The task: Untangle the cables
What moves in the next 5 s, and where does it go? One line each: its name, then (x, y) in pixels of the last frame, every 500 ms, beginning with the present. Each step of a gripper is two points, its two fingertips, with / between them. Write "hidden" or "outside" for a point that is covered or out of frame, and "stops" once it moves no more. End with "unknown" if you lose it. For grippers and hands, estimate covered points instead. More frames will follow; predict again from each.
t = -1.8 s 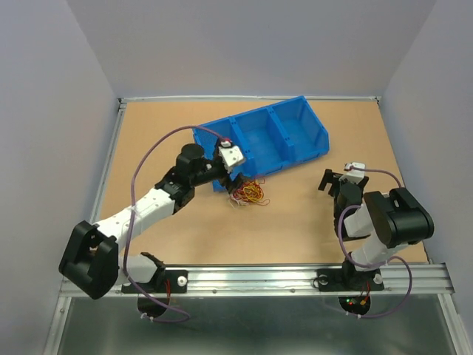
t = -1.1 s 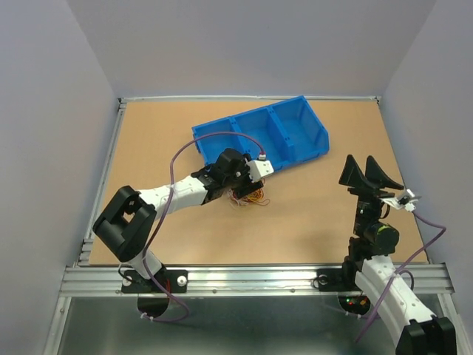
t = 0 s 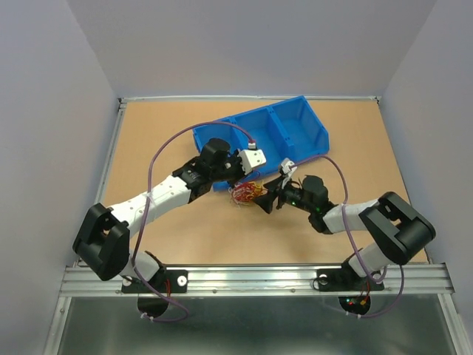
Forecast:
dark red cable: (245, 189) (245, 180) (245, 158) (252, 175) (260, 194) (255, 159) (234, 190) (242, 206) (248, 217) (245, 213) (250, 206)
white cable: (239, 194) (236, 183) (233, 171) (239, 185) (247, 197) (245, 189) (258, 189) (262, 196) (265, 200) stops
white cable: (239, 196) (235, 186) (234, 183) (241, 196) (249, 207) (244, 192) (260, 192) (265, 199) (268, 203) stops
orange-red cable: (248, 193) (244, 187) (243, 179) (252, 198) (262, 208) (258, 198) (267, 215) (270, 217) (273, 219) stops
yellow cable: (252, 192) (247, 188) (242, 177) (252, 192) (260, 205) (264, 197) (272, 215) (276, 218) (279, 220) stops
robot's left gripper: (250, 172)/(250, 172) (252, 164)/(252, 164) (247, 89)/(247, 89) (261, 140)/(261, 140) (268, 147)/(268, 147) (271, 101)/(271, 101) (163, 36)/(163, 36) (243, 167)/(252, 192) (258, 179)/(263, 202) (265, 196)/(265, 196) (265, 185)/(265, 185)
robot's right gripper: (251, 198)/(262, 185) (242, 191)/(251, 181) (248, 184)/(248, 184) (255, 199)/(267, 180) (244, 172)/(258, 154) (233, 165)/(236, 160) (246, 198)/(248, 195) (253, 199)/(254, 198) (259, 197)/(260, 196) (261, 197)/(261, 196) (254, 205)/(265, 193)

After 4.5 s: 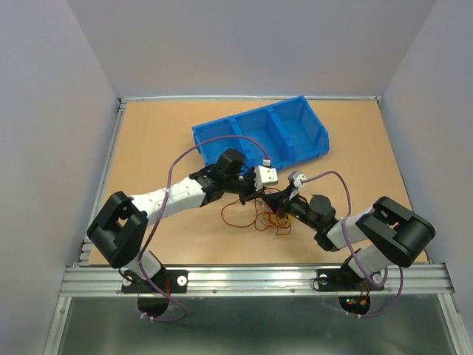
dark red cable: (245, 213) (250, 206) (250, 199) (228, 171) (221, 152) (226, 138) (233, 137) (227, 134) (219, 133) (216, 140) (217, 142)
white cable: (265, 200) (265, 198) (266, 195) (272, 205) stops
robot's left gripper: (265, 196)/(265, 196) (265, 185)/(265, 185) (257, 174)/(257, 174) (201, 134)/(201, 134) (167, 103)/(167, 103) (203, 81)/(203, 81) (215, 78)/(215, 78) (216, 100)/(216, 100) (188, 101)/(188, 101) (192, 109)/(192, 109) (188, 107)/(188, 107)
robot's right gripper: (261, 197)/(261, 196) (254, 205)/(265, 193) (253, 208)/(263, 196) (253, 205)/(263, 194) (264, 195)/(275, 188) (260, 201)/(273, 189) (265, 201)/(279, 190) (266, 199)/(281, 188) stops

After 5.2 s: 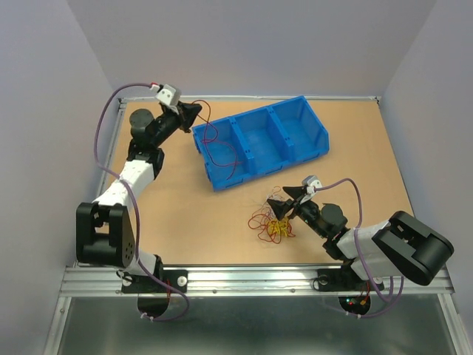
blue three-compartment bin: (261, 142) (261, 142) (261, 142) (261, 142) (261, 142) (259, 137) (254, 129) (248, 127) stops
dark red cable: (217, 143) (221, 149) (224, 158) (223, 158) (223, 157) (220, 152) (215, 142) (212, 139) stops
robot's left gripper: (201, 106)/(201, 106) (216, 119)/(216, 119) (219, 133)/(219, 133) (214, 140)/(220, 145) (210, 124)/(224, 133) (185, 108)/(203, 114) (179, 109)/(199, 114) (171, 113)/(196, 117) (209, 125)/(231, 141) (256, 170)/(263, 193) (266, 178)/(272, 194)
robot's right gripper: (267, 197)/(282, 186) (268, 195)/(283, 185) (268, 194)/(283, 183) (267, 194)/(284, 182) (250, 167)/(269, 157) (245, 156)/(251, 154) (232, 142)/(238, 139) (221, 127)/(243, 119) (258, 134)/(282, 132) (299, 156)/(323, 155) (294, 167)/(318, 166)

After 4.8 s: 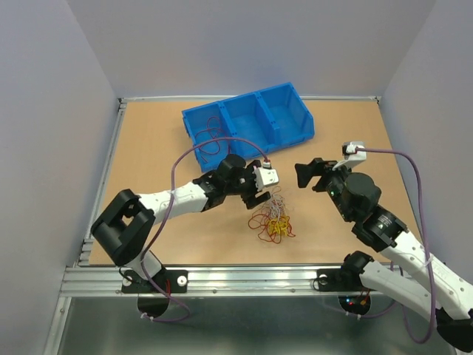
white cable: (273, 207) (269, 202) (265, 197) (261, 179) (256, 151) (216, 145) (208, 138) (201, 128) (195, 124) (177, 137) (194, 139)
white cable: (275, 209) (270, 205) (266, 202) (259, 193) (252, 180) (232, 195) (229, 200) (243, 171) (228, 196) stops
orange-red cable: (269, 223) (267, 220) (266, 217) (262, 209) (256, 198) (247, 194) (258, 188) (309, 179) (319, 186) (316, 188) (294, 191)
yellow cable: (278, 228) (275, 223) (273, 219) (267, 214) (260, 209) (251, 205) (251, 205) (275, 193) stops
robot's left gripper: (262, 179)/(267, 199) (271, 189)/(272, 192) (267, 178)/(267, 178) (256, 163)/(256, 163) (259, 131)/(259, 131) (205, 116)/(205, 116) (178, 103)/(178, 103) (156, 95)/(156, 95) (147, 97)/(147, 97) (139, 100)/(139, 100) (180, 100)/(180, 100)
robot's right gripper: (297, 163)/(320, 162) (294, 168)/(318, 166) (286, 172)/(307, 166) (257, 191)/(272, 176) (242, 194)/(250, 175) (245, 183)/(247, 178) (273, 165)/(273, 165) (366, 165)/(366, 165) (367, 167)/(367, 167) (370, 168)/(370, 168) (320, 160)/(320, 160)

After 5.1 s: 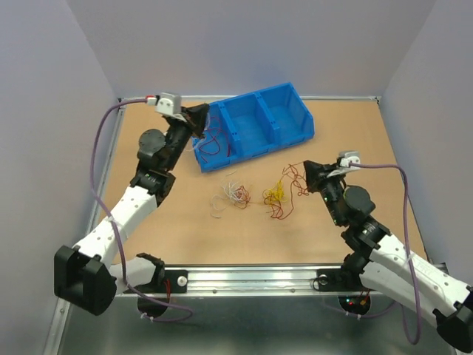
blue three-compartment bin: (248, 127) (248, 127) (248, 127) (247, 128) (244, 135) (242, 140) stops
dark red cable: (212, 139) (212, 139) (211, 138) (209, 138) (204, 143) (200, 147) (199, 148) hidden (199, 148) stops
white cable: (202, 138) (220, 139) (215, 141) (219, 139) (223, 141) (230, 142) (238, 147) (241, 150) stops
robot's left gripper: (206, 104)/(206, 104) (221, 109)/(221, 109) (212, 106)/(212, 106) (212, 107)/(212, 107) (212, 107)/(212, 107) (222, 111)/(222, 111) (231, 106)/(235, 107) (239, 120)/(257, 131) (229, 130)/(245, 150) (186, 112)/(211, 121) (186, 111)/(211, 119)
robot's right gripper: (303, 161)/(305, 160) (264, 162)/(283, 155) (268, 127)/(288, 124) (267, 132)/(276, 131) (261, 145)/(268, 145) (254, 152)/(268, 151) (261, 147)/(278, 147) (274, 157)/(294, 154) (255, 180)/(270, 171) (232, 194)/(243, 181) (221, 192)/(230, 182)

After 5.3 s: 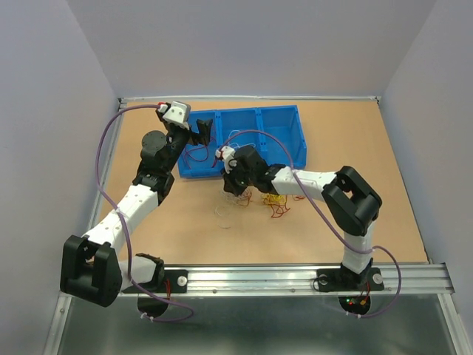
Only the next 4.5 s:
white cable: (228, 203) (234, 210) (234, 212) (234, 212) (234, 212) (233, 211) (250, 198) (264, 177) (266, 162) (267, 157)
orange-red cable: (284, 196) (280, 199) (279, 200) (279, 200) (279, 200) (276, 202) (276, 204) (278, 204) (279, 202) (280, 200)
yellow cable: (274, 195) hidden (274, 195) (274, 195) hidden hidden hidden (264, 222) stops
robot's left gripper: (186, 110)/(211, 119) (192, 112)/(215, 123) (195, 114)/(218, 125) (189, 112)/(213, 120) (188, 111)/(212, 119) (188, 111)/(212, 119) (215, 120)/(232, 138) (250, 149)/(257, 172) (258, 163)/(261, 189) (268, 171)/(269, 197)
robot's right gripper: (224, 190)/(224, 190) (242, 193)/(242, 193) (233, 203)/(243, 186) (221, 202)/(232, 188) (225, 208)/(232, 199) (224, 202)/(224, 202) (251, 188)/(251, 188) (274, 156)/(274, 156) (275, 147)/(275, 147) (276, 142)/(276, 142)

